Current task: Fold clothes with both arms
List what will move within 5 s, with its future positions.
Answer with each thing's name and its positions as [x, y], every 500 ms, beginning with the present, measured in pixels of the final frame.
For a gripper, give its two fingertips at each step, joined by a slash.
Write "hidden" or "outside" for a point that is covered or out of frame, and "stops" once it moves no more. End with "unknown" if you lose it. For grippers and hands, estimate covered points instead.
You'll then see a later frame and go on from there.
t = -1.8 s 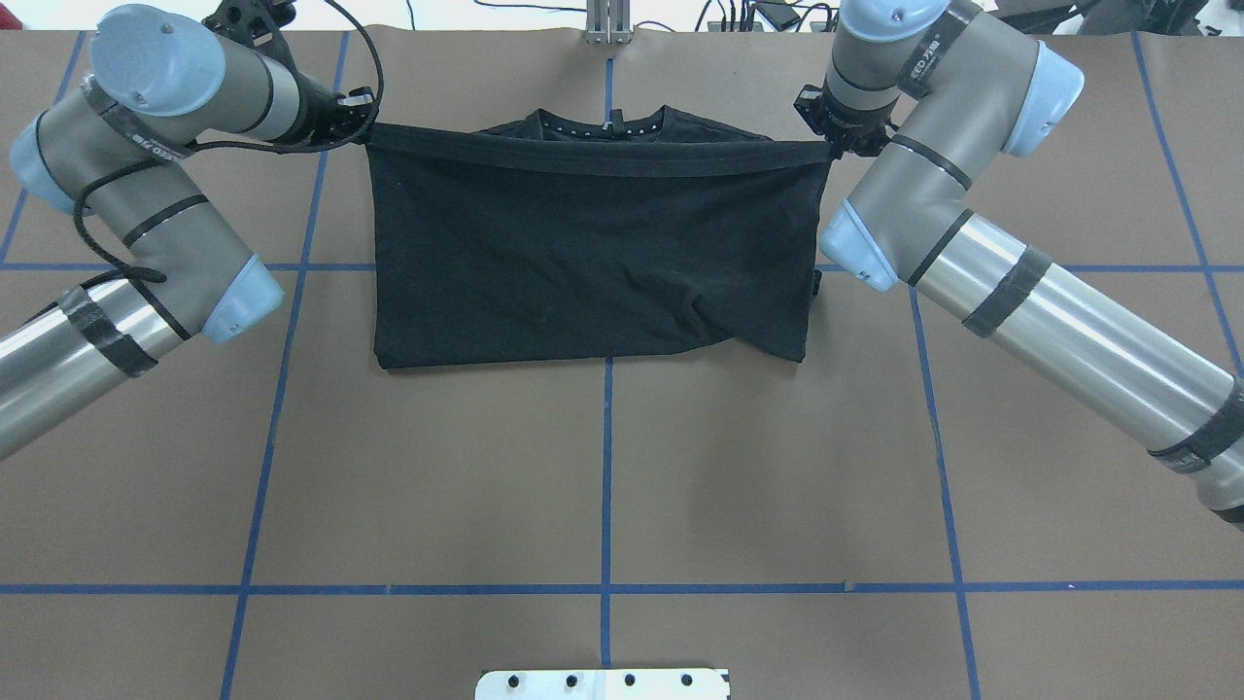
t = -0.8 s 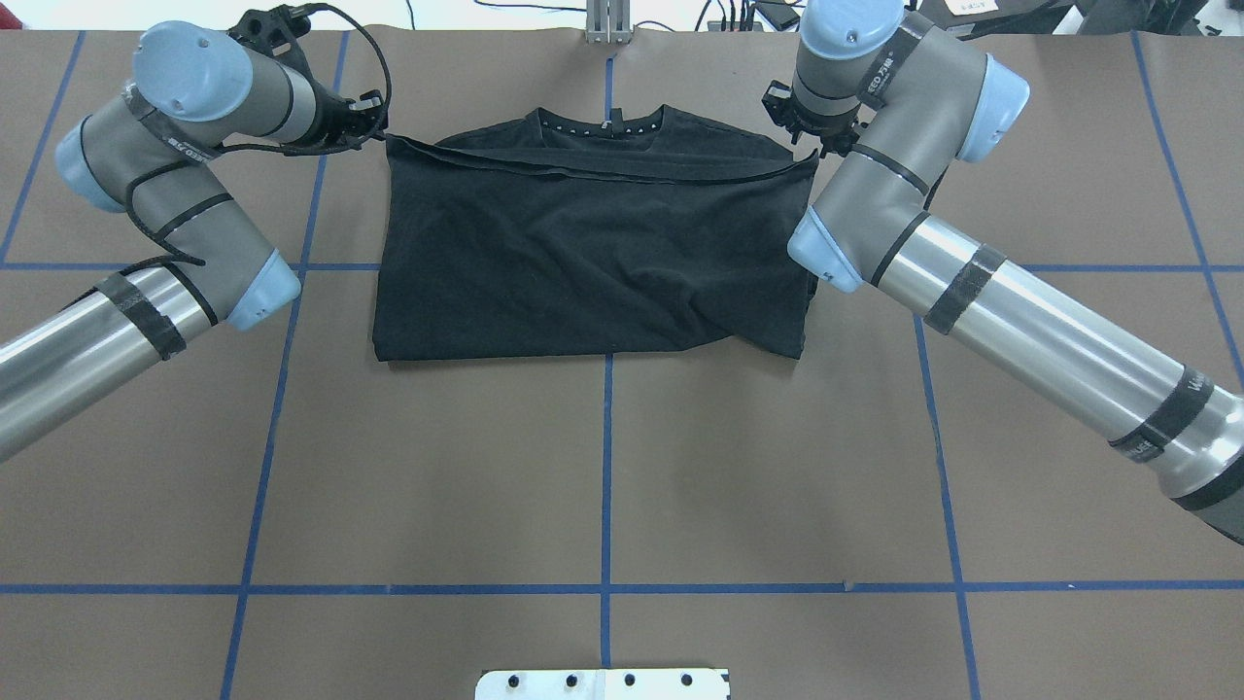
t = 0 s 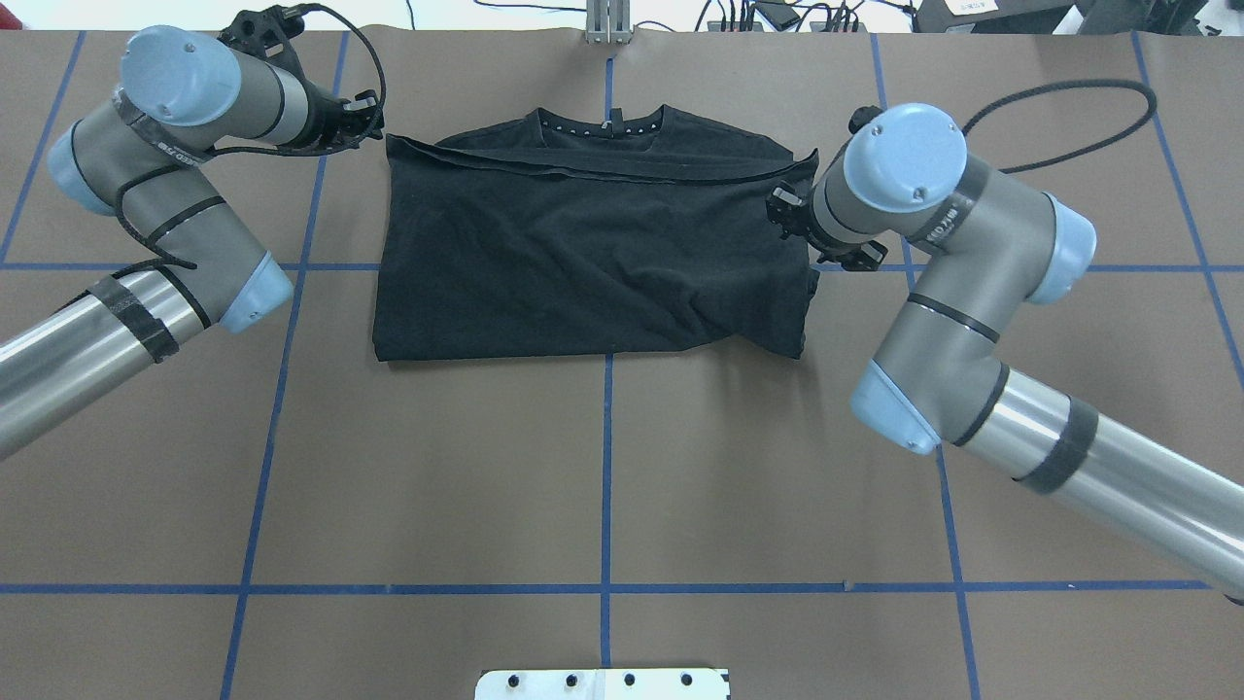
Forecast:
robot's right gripper: [788, 233]/[821, 254] [785, 298]/[821, 321] [786, 326]/[823, 348] [787, 339]/[817, 357] [793, 351]/[806, 359] [798, 354]/[798, 354] [815, 362]/[815, 363] [807, 342]/[819, 349] [785, 320]/[816, 341] [800, 329]/[804, 332] [830, 342]/[831, 342]

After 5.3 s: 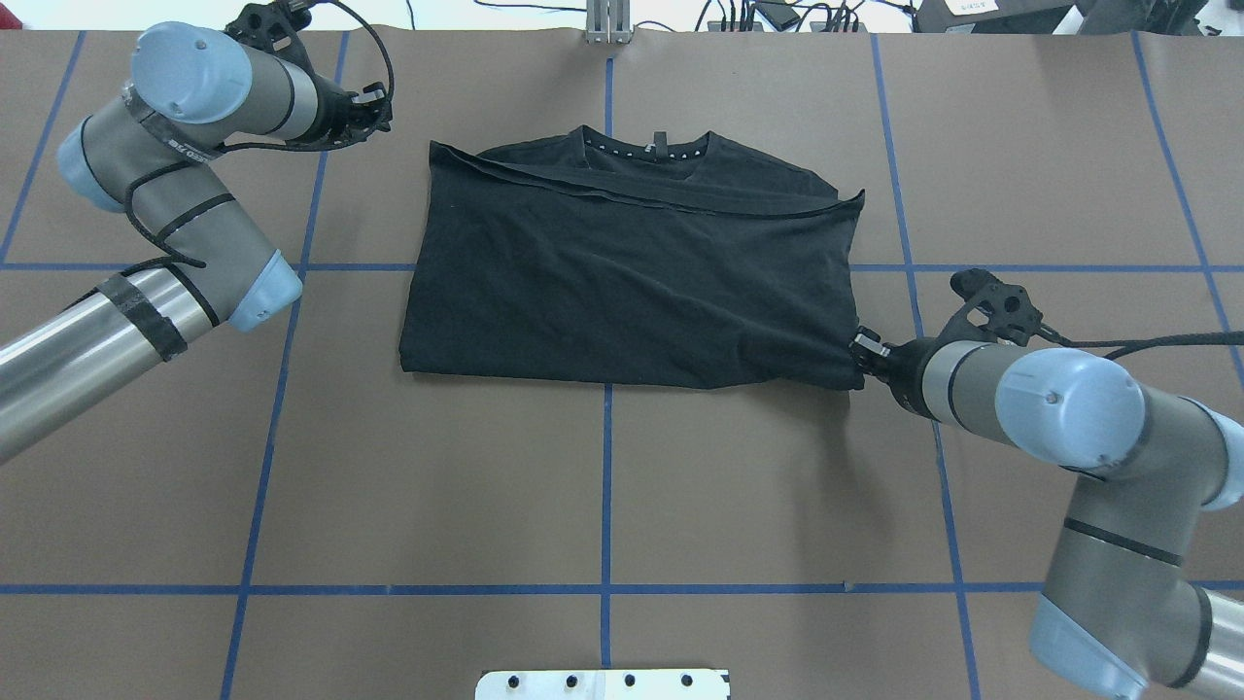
black t-shirt: [634, 268] [666, 335] [693, 397] [703, 419] [706, 426] [706, 426] [706, 426] [706, 426] [705, 426] [689, 419] [628, 388]
robot's left gripper: [366, 136]/[387, 126] [370, 135]/[392, 126] [399, 148]/[420, 138] [426, 195]/[448, 183] [420, 305]/[446, 290] [431, 381]/[461, 364] [430, 412]/[464, 392] [433, 415]/[465, 397] [439, 414]/[464, 399] [439, 372]/[439, 372] [410, 256]/[411, 256]
robot's right gripper: [866, 374]/[866, 374] [838, 502]/[838, 502] [853, 640]/[853, 640] [865, 685]/outside [852, 592]/[927, 650] [852, 546]/[925, 605] [841, 525]/[916, 583] stops

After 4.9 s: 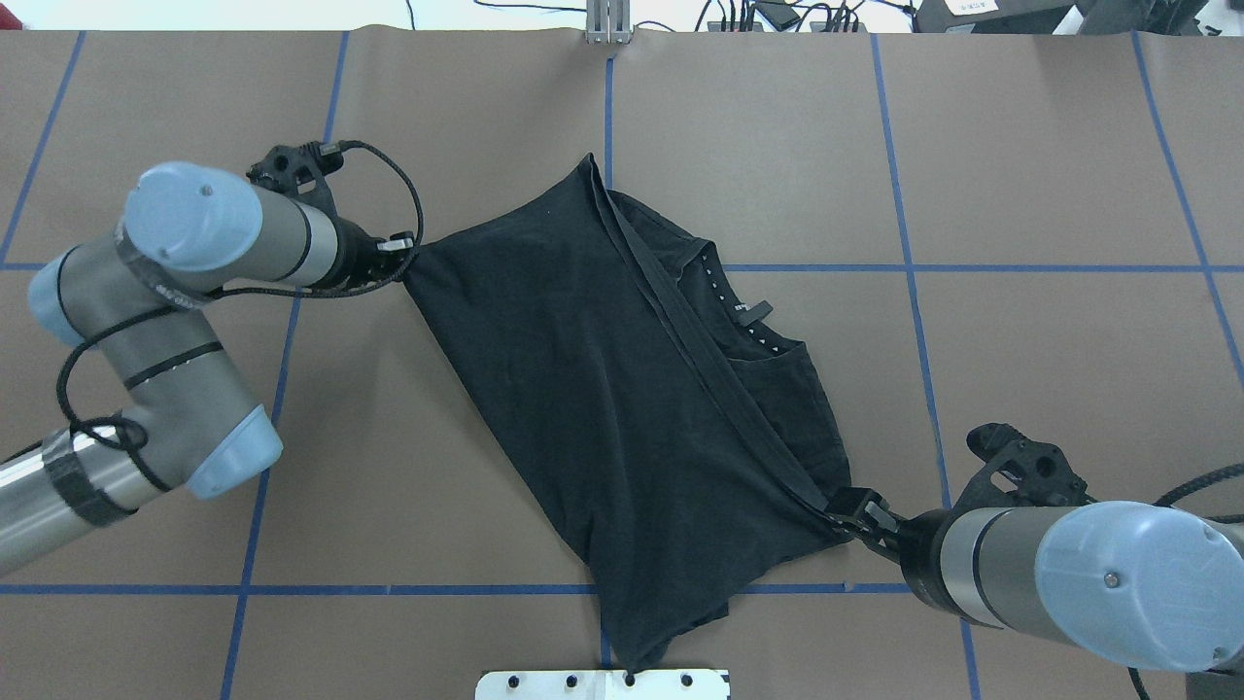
black t-shirt: [632, 395] [606, 345] [597, 327] [597, 327] [597, 327] [597, 327] [597, 327] [597, 327] [598, 328] [606, 354] [606, 356]
robot's left gripper: [406, 275]/[407, 274] [464, 144]/[464, 143] [469, 119]/[499, 108] [394, 154]/[451, 133] [358, 178]/[414, 156] [357, 183]/[413, 160] stops
robot's right gripper: [842, 524]/[919, 581] [835, 513]/[911, 570] [766, 477]/[836, 534] [690, 478]/[763, 521] [657, 485]/[721, 528] [655, 524]/[710, 525] [670, 526]/[715, 508] [690, 521]/[699, 517] [704, 510]/[706, 509] [732, 553]/[733, 553] [722, 527]/[755, 528]

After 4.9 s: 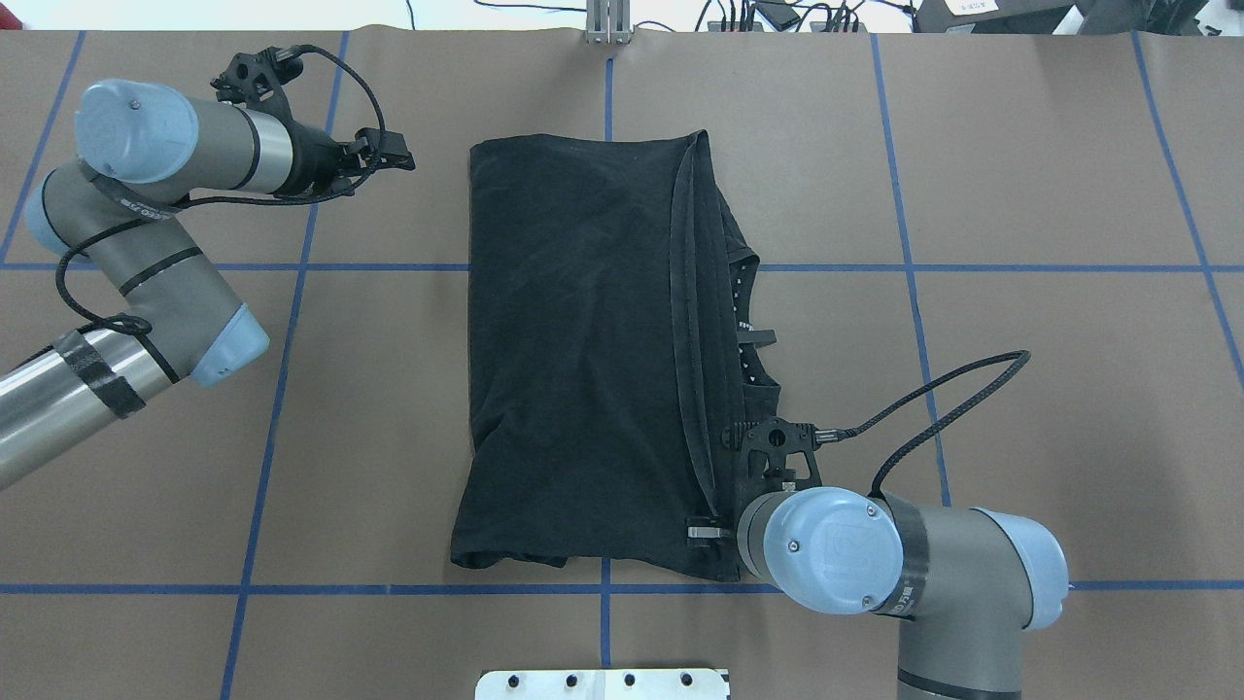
robot's left gripper: [356, 188]/[411, 164] [356, 188]/[411, 164] [356, 188]/[411, 164] [356, 188]/[412, 164] [356, 188]/[412, 164] [355, 189]/[410, 165] [366, 204]/[418, 173] [409, 364]/[455, 318] [438, 485]/[483, 441] [445, 540]/[492, 503] [457, 552]/[495, 523]
robot's right gripper: [726, 531]/[750, 532] [689, 494]/[759, 527] [695, 485]/[753, 532] [698, 492]/[751, 535] [707, 501]/[741, 528] [714, 504]/[717, 507] [708, 495]/[711, 498] stops

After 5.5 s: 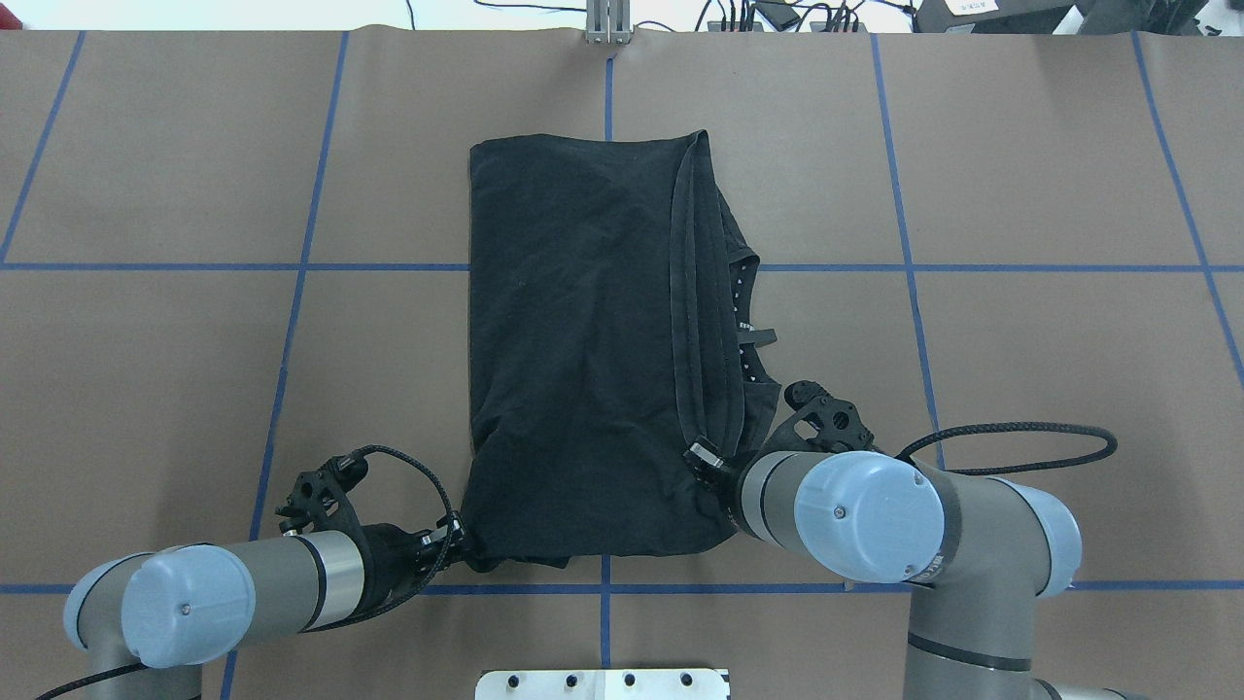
black t-shirt: [606, 352] [597, 385] [595, 399] [592, 353] [590, 316] [587, 305] [589, 272] stops
robot's left gripper: [473, 548]/[486, 539] [483, 595]/[485, 594] [494, 594]/[496, 593] [467, 424]/[469, 422] [456, 313]/[457, 311] [437, 230]/[440, 227] [372, 177]/[411, 140] [365, 171]/[412, 128] [356, 152]/[404, 108] [314, 131]/[363, 90] [303, 137]/[352, 96]
robot's right gripper: [711, 483]/[714, 486] [714, 485]/[717, 488] [729, 498]/[732, 502] [714, 402]/[717, 405] [678, 282]/[681, 286] [656, 190]/[659, 194] [615, 94]/[649, 124] [596, 71]/[650, 116] [559, 158]/[613, 202] [572, 280]/[587, 290] [571, 269]/[571, 269]

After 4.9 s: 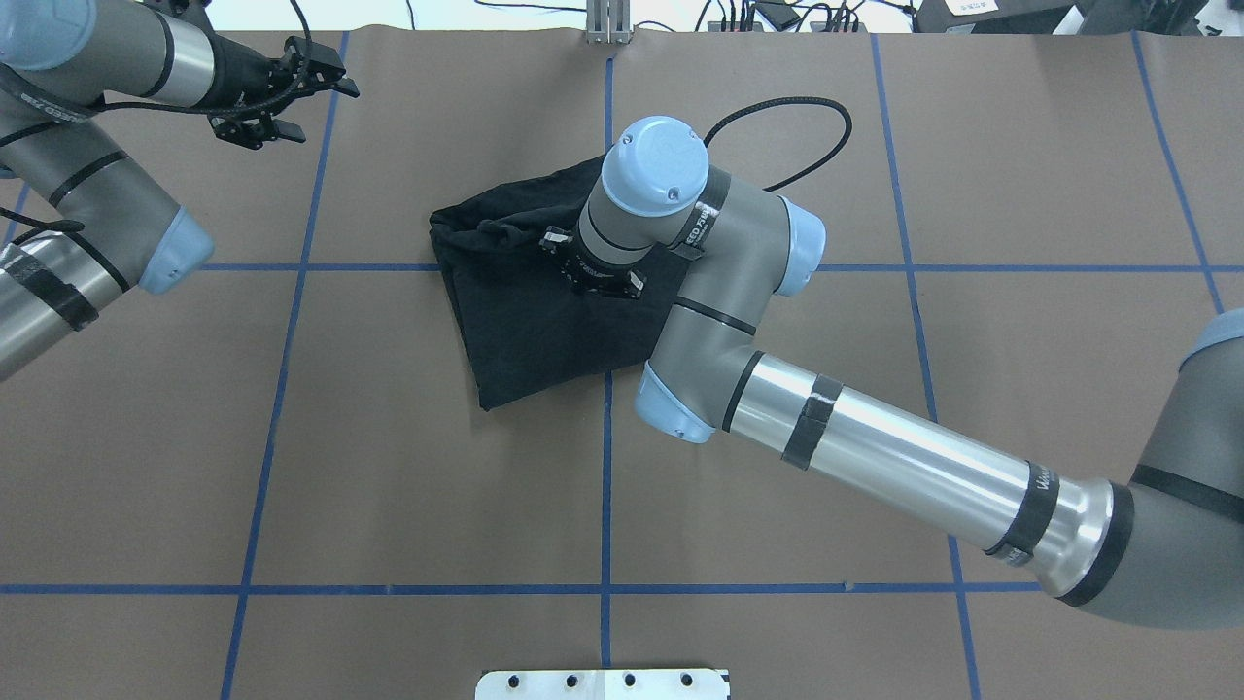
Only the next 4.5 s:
robot's left gripper: [304, 136]/[353, 95] [294, 149]/[343, 109] [287, 157]/[336, 117] [284, 157]/[332, 117] [283, 152]/[332, 111] [238, 132]/[291, 104] [67, 133]/[129, 128] outside outside outside
robot's right gripper: [576, 277]/[576, 277] [558, 215]/[558, 215] [554, 196]/[554, 196] [553, 189]/[553, 189] [568, 105]/[568, 105] [680, 38]/[680, 38] [933, 91]/[934, 92] [1136, 184]/[1197, 188] outside outside

